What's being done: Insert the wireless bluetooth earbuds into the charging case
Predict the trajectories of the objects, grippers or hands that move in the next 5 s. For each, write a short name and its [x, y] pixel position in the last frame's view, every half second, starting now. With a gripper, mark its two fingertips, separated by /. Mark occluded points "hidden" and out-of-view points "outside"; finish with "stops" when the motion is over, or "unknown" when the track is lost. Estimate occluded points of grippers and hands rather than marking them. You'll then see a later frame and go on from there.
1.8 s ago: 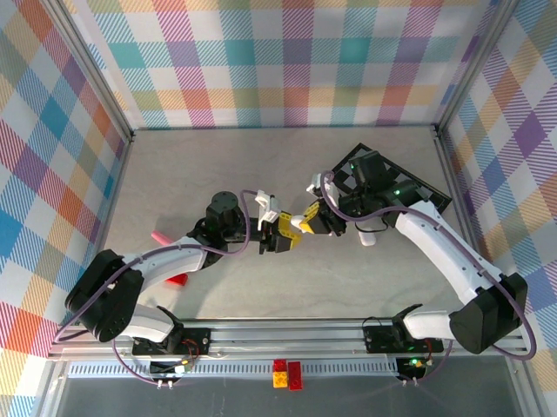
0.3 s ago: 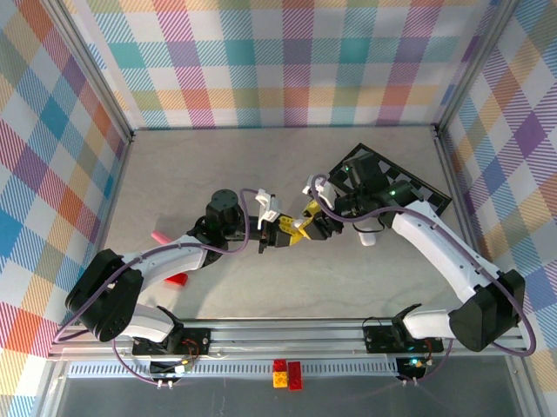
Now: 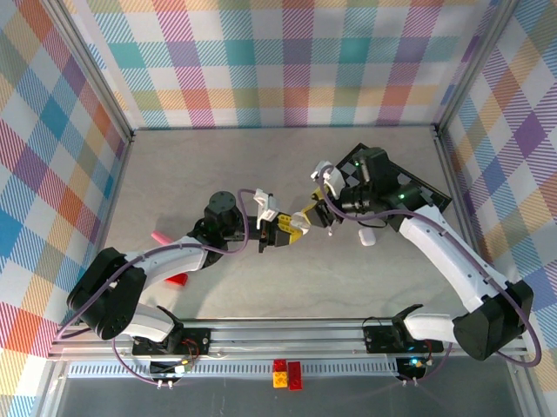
round white charging case: [299, 222] [293, 220] [285, 215] [284, 216] [283, 216] [283, 216] [281, 216] stops
white earbud: [331, 230] [331, 230] [331, 230] [331, 230] [331, 230] [330, 234] hidden [327, 244] [327, 244] [326, 244] [326, 238]
robot's left gripper: [301, 228]/[301, 232] [293, 225]/[294, 229] [286, 218]/[287, 223] [285, 219]/[287, 224] [285, 221]/[286, 225] [285, 221]/[286, 225] [283, 221]/[285, 225] [280, 220]/[281, 224] stops
robot's right gripper: [304, 212]/[312, 198] [321, 199]/[335, 192] [325, 224]/[343, 227] [315, 227]/[332, 230] [311, 222]/[327, 223] [313, 226]/[329, 226] [316, 243]/[331, 243] [324, 236]/[337, 238] [324, 239]/[333, 241] [325, 241]/[329, 241] [325, 232]/[330, 233]

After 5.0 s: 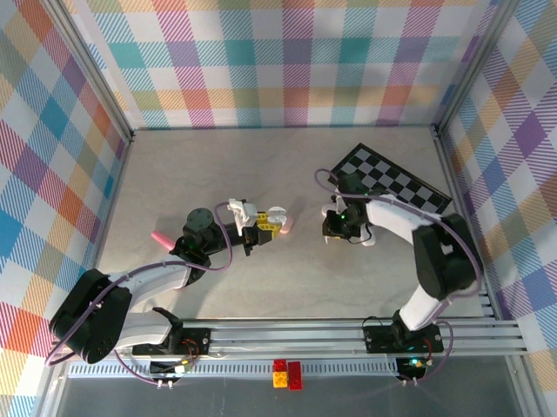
round white charging case: [277, 215] [289, 212] [296, 207] [301, 202] [302, 202] [287, 196] [250, 181] [216, 169] [199, 166] [201, 167] [195, 168]
white earbud: [326, 238] hidden hidden [305, 204] [305, 204] [290, 198] [254, 183] [220, 170] [204, 168] [205, 169] [199, 169]
robot's left gripper: [277, 221]/[279, 224] [290, 218]/[292, 221] [304, 211]/[306, 215] [305, 209]/[306, 213] [304, 209]/[306, 213] [303, 207]/[305, 211] [261, 190]/[264, 193] [219, 171]/[222, 173] [204, 169]/[208, 171] stops
robot's right gripper: [325, 234]/[330, 235] [326, 199]/[329, 199] [313, 197]/[316, 196] [309, 199]/[311, 198] [308, 200]/[310, 199] [304, 204]/[313, 201] [294, 210]/[309, 206] [253, 225]/[270, 220] [251, 226]/[268, 221] [255, 232]/[270, 226] [255, 236]/[268, 229]

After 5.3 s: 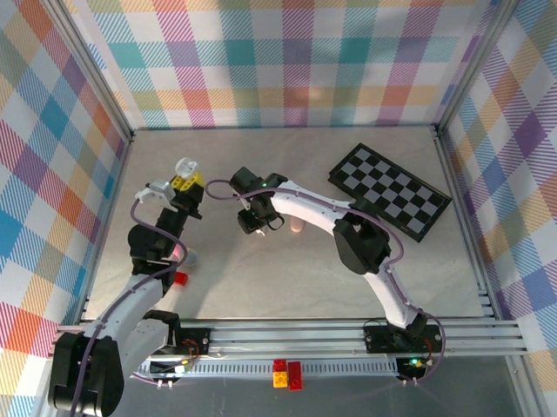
round white charging case: [186, 169] [180, 174] [181, 174] [185, 175] [187, 176] [188, 176] [190, 177] [222, 184] [250, 189] [269, 189] [272, 189]
white earbud: [191, 169] [184, 175] [185, 175] [189, 176] [191, 177] [192, 177] [194, 178] [227, 186] [254, 190] [273, 191] hidden
white earbud: [260, 231] [262, 231] [262, 231] [262, 231] [262, 231] [262, 231] [263, 231] hidden hidden [273, 189] [270, 191]
robot's left gripper: [192, 171]/[196, 172] [185, 177]/[189, 178] [186, 177]/[190, 178] [190, 179]/[194, 180] [193, 180]/[197, 181] [193, 180]/[197, 181] [195, 181]/[199, 182] [220, 188]/[224, 190] [256, 195]/[259, 198] [271, 195]/[274, 198] [280, 195]/[282, 199]
robot's right gripper: [249, 227]/[261, 220] [254, 235]/[263, 228] [257, 235]/[263, 231] [256, 235]/[263, 230] [256, 235]/[263, 230] [256, 232]/[261, 229] [258, 231]/[263, 228] [270, 205]/[275, 203] [283, 187]/[288, 185] [277, 184]/[282, 182] [274, 187]/[278, 185]

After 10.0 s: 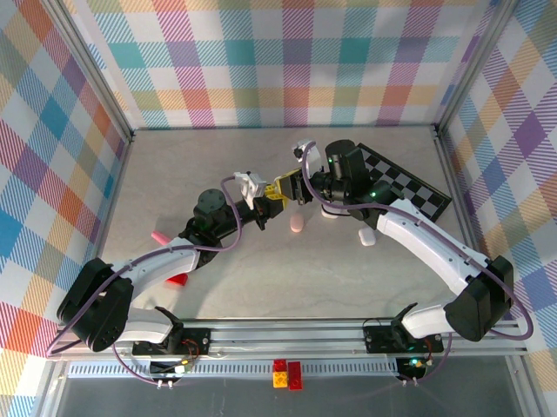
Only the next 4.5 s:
round white charging case: [275, 185] [275, 184] [280, 190] [282, 195] [279, 196] [276, 208] [256, 243] stops
white earbud: [272, 187] hidden [278, 196] [279, 199] hidden hidden hidden hidden hidden hidden
robot's left gripper: [285, 191]/[288, 194] [285, 191]/[288, 194] [283, 193]/[286, 197] [283, 196]/[286, 200] [281, 198]/[283, 201] [277, 205]/[280, 207] [262, 242]/[266, 242] [237, 217]/[264, 222] [175, 215]/[207, 216] [177, 210]/[206, 209]
robot's right gripper: [277, 183]/[281, 180] [276, 183]/[282, 179] [278, 174]/[292, 167] [276, 177]/[289, 174] [286, 192]/[297, 189] [304, 198]/[321, 189] [315, 208]/[341, 197] [356, 203]/[388, 201] [373, 208]/[403, 209] [374, 205]/[404, 207]

